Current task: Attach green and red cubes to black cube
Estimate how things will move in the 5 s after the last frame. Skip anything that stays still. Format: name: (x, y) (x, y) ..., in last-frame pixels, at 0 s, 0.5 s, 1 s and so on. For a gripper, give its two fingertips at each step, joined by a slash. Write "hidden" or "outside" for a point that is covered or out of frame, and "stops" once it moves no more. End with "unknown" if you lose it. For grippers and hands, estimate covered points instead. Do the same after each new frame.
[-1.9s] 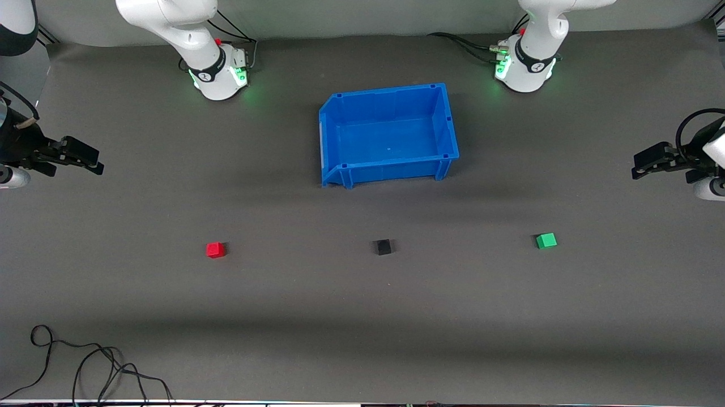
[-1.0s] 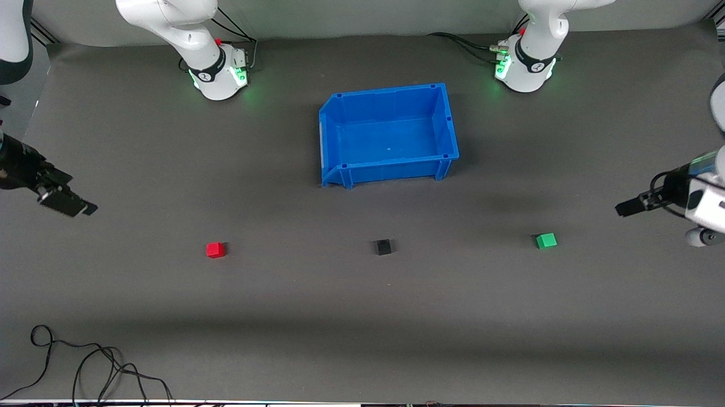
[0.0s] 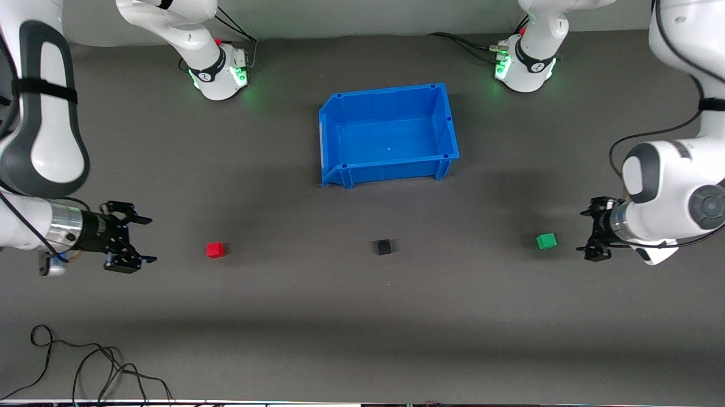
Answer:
red cube: (215, 250) (215, 250) (215, 250) (215, 250) (215, 253) (214, 258) (240, 261) (296, 259) (343, 252) (358, 247) (360, 246)
green cube: (546, 241) (546, 241) (546, 241) (546, 241) (546, 240) (551, 245) (531, 249) (483, 248) (442, 247) (413, 250) (399, 248)
robot's left gripper: (581, 248)/(584, 216) (569, 244)/(566, 215) (553, 254)/(543, 228) (552, 253)/(544, 227) (549, 245)/(546, 233) (555, 253)/(552, 241) (539, 255)/(538, 242) (489, 261)/(487, 248) (441, 253)/(440, 242) (417, 257)/(415, 246) (405, 256)/(403, 245)
robot's right gripper: (150, 223)/(154, 258) (184, 233)/(182, 265) (202, 235)/(201, 265) (213, 240)/(211, 268) (216, 245)/(215, 265) (216, 250)/(215, 262) (233, 261)/(232, 273) (298, 252)/(298, 266) (352, 246)/(352, 259) (360, 243)/(360, 255) (360, 242)/(360, 254)

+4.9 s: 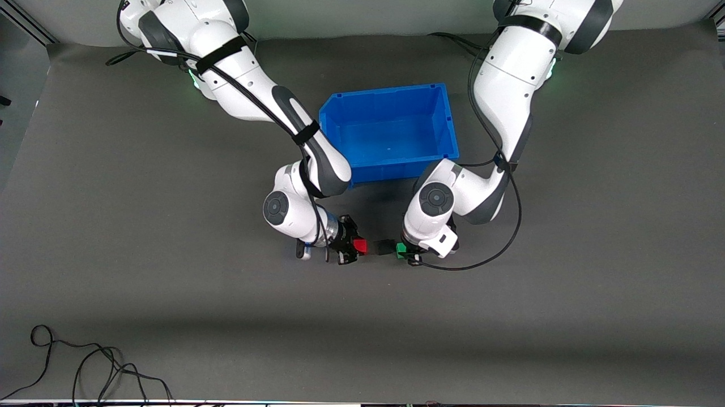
robot's left gripper: (407, 257)/(405, 246) (403, 255)/(401, 244) (402, 254)/(400, 243) (400, 253)/(398, 242) (400, 253)/(399, 242) (414, 263)/(411, 235) (476, 276)/(479, 242) (568, 266)/(588, 236) (606, 227)/(645, 217) (627, 213)/(673, 211) (628, 212)/(675, 209)
robot's right gripper: (360, 242)/(360, 254) (365, 239)/(366, 251) (370, 240)/(370, 252) (370, 247)/(371, 259) (368, 242)/(369, 270) (307, 253)/(316, 284) (206, 259)/(232, 280) (114, 229)/(151, 240) (61, 205)/(104, 207) (55, 196)/(98, 195) (60, 186)/(102, 184)

